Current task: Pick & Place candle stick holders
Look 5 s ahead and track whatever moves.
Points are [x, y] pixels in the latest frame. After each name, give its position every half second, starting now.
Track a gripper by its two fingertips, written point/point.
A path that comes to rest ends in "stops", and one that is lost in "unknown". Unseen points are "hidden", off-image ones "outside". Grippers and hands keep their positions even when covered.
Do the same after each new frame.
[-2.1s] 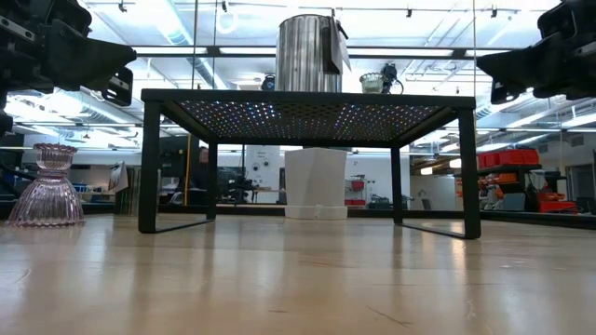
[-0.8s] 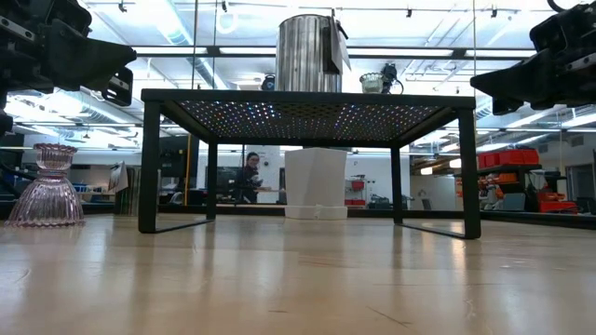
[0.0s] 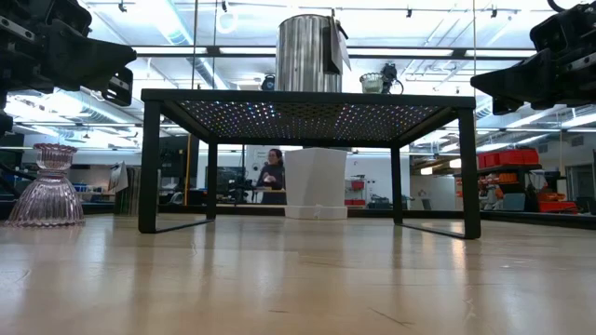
robot's left gripper: [132, 52]/[130, 51] [132, 52]/[130, 51] [135, 54]/[132, 52] [136, 50]/[134, 48] [138, 25]/[138, 24] outside outside outside outside outside outside

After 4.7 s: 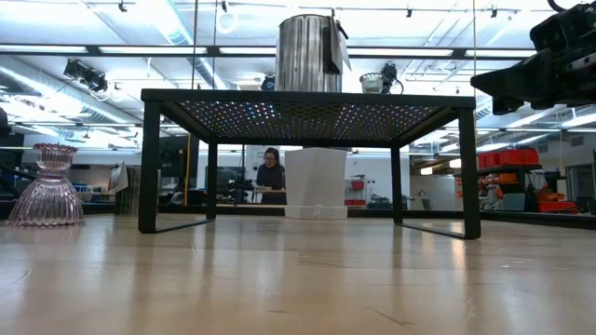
robot's left gripper: outside outside outside outside outside [136, 13]/outside [145, 32]/[127, 7] [135, 36]/[114, 9] [125, 28]/outside [125, 31]/outside [99, 74]/[51, 36]

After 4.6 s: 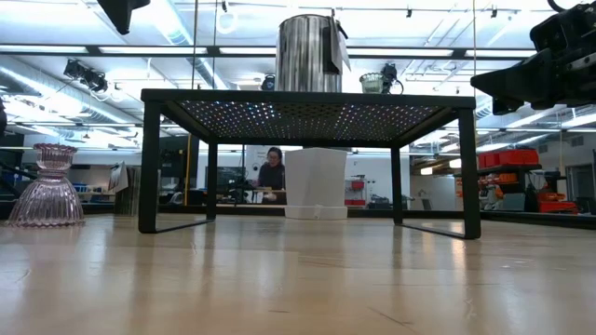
robot's left gripper: [126, 33]/outside [93, 89]/[46, 55] [89, 125]/[47, 99] [77, 145]/[39, 129] [70, 162]/[33, 151] [80, 171]/[50, 164] [80, 171]/[53, 165] [77, 171]/[56, 166] [75, 170]/[58, 166] stops

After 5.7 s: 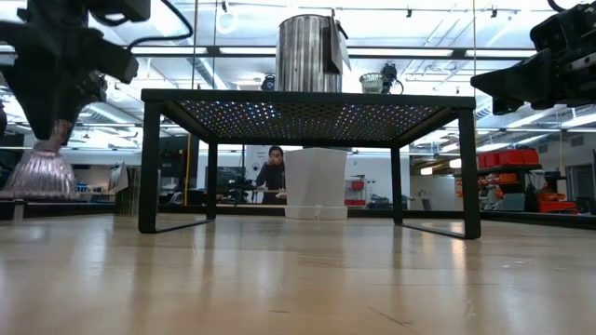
pink ribbed glass candlestick holder: [43, 160] [58, 112] [72, 80] [107, 67] [175, 67] [210, 73] [222, 81] [231, 88] [235, 95] [239, 99] [239, 100]
robot's left gripper: [64, 144]/[50, 138] [72, 96]/[59, 85] [84, 71]/[72, 57] [130, 51]/[119, 37] [187, 56]/[181, 45] [221, 66]/[216, 57] [233, 70]/[228, 62] [240, 78]/[235, 69] [245, 86]/[240, 78] [249, 91]/[243, 83] [249, 89]/[243, 80]

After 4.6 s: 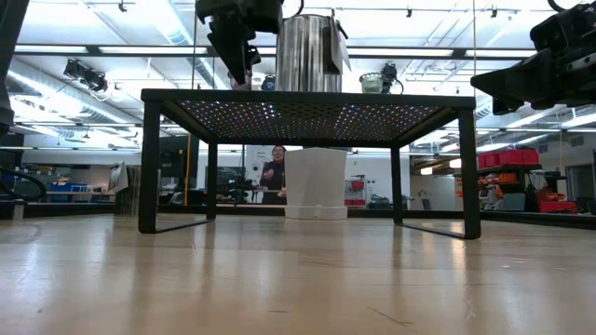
robot's left gripper: [249, 91]/[243, 83] [248, 89]/[242, 80] [249, 89]/[243, 80] [249, 90]/[243, 81] [249, 89]/[243, 80] [248, 91]/[242, 82] [248, 91]/[242, 81] [253, 92]/[245, 79] [251, 92]/[242, 79] [237, 65]/[227, 49] [229, 43]/[218, 24]

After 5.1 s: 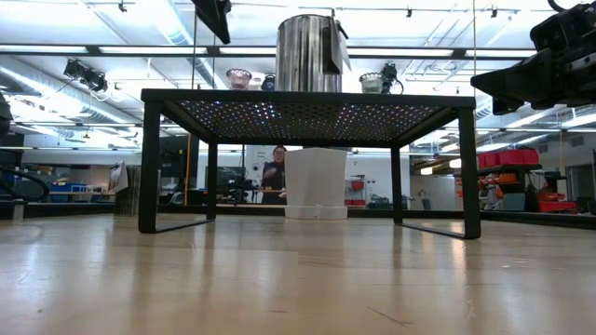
robot's left gripper: [228, 42]/[217, 22] [212, 49]/[202, 27] [189, 56]/[182, 31] [184, 39]/[176, 14] outside outside outside outside outside outside outside
robot's right gripper: [471, 82]/[471, 82] [471, 82]/[471, 82] [471, 82]/[471, 82] [471, 82]/[471, 82] [471, 82]/[471, 82] [471, 82]/[471, 82] [472, 54]/[472, 54] [470, 24]/[470, 24] outside outside outside

